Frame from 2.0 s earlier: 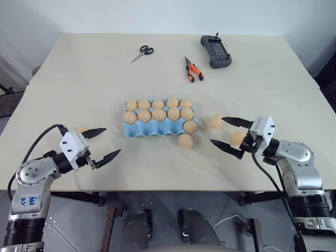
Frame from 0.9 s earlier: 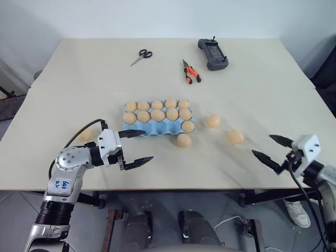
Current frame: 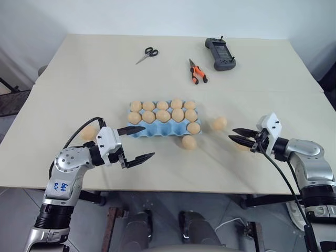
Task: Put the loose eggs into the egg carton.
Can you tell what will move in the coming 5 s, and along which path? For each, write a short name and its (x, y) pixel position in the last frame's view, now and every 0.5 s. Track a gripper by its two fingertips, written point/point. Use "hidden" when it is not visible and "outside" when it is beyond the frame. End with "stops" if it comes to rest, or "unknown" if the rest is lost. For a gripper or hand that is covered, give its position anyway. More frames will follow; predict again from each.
brown egg: (243, 144) (246, 148) (237, 145) (226, 143) (216, 143) (209, 137) (176, 123) (177, 127) stops
brown egg: (219, 124) (220, 124) (217, 120) (215, 116) (215, 114) (218, 113) (219, 112) hidden (218, 112) (215, 111) (213, 110)
brown egg: (88, 132) (89, 132) (87, 132) (86, 133) (86, 134) (85, 135) (81, 134) (83, 133) stops
left gripper: (145, 128)/(155, 153) (145, 127)/(155, 152) (144, 126)/(154, 150) (142, 126)/(153, 150) (140, 125)/(152, 149) (141, 125)/(153, 149) (126, 128)/(139, 150) (123, 130)/(138, 151) (140, 124)/(151, 147) (143, 126)/(155, 148) (142, 127)/(155, 149)
right gripper: (232, 130)/(228, 135) (245, 129)/(233, 142) (236, 134)/(226, 149) (226, 133)/(217, 149) (215, 133)/(207, 150) (211, 131)/(203, 141) (177, 117)/(170, 129) (187, 106)/(178, 127) (244, 119)/(226, 133) (232, 114)/(218, 125) (217, 106)/(206, 113)

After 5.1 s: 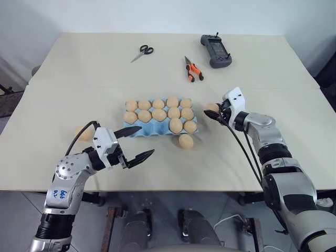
brown egg: (212, 110) (180, 111) (156, 129) (160, 128) (164, 128) (164, 128) (164, 127) (163, 127) hidden (163, 128) (163, 128)
brown egg: (186, 141) (182, 141) (183, 143) (187, 142) (190, 142) (190, 142) (189, 143) (175, 142) (145, 126) (148, 129) (149, 128)
brown egg: (83, 133) (77, 136) (78, 136) hidden hidden hidden (88, 133) stops
left gripper: (142, 128)/(155, 150) (118, 131)/(133, 150) (110, 132)/(127, 151) (117, 129)/(131, 149) (124, 125)/(137, 146) (137, 129)/(147, 152) (144, 134)/(153, 158) (130, 137)/(141, 160) (100, 139)/(119, 156) (78, 137)/(102, 150) (44, 146)/(73, 149)
right gripper: (214, 104)/(204, 111) (179, 101)/(171, 115) (153, 111)/(145, 132) (196, 120)/(186, 142) (250, 133)/(236, 155) (221, 135)/(207, 154) (191, 139)/(178, 154) (177, 136)/(168, 148) (148, 117)/(139, 132) (164, 112)/(157, 138) (211, 125)/(205, 150)

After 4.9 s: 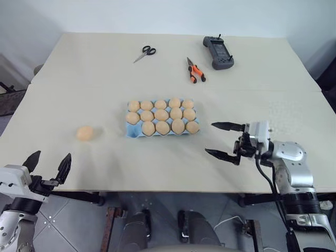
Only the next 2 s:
brown egg: (85, 133) (89, 132) (103, 129) (118, 127) (136, 129)
left gripper: (40, 151)/(70, 153) (57, 129)/(83, 132) (85, 122)/(105, 128) (111, 119)/(126, 127) (131, 114)/(143, 129)
right gripper: (211, 124)/(205, 149) (212, 127)/(206, 153) (208, 125)/(201, 151) (206, 124)/(198, 150) (204, 122)/(194, 148)

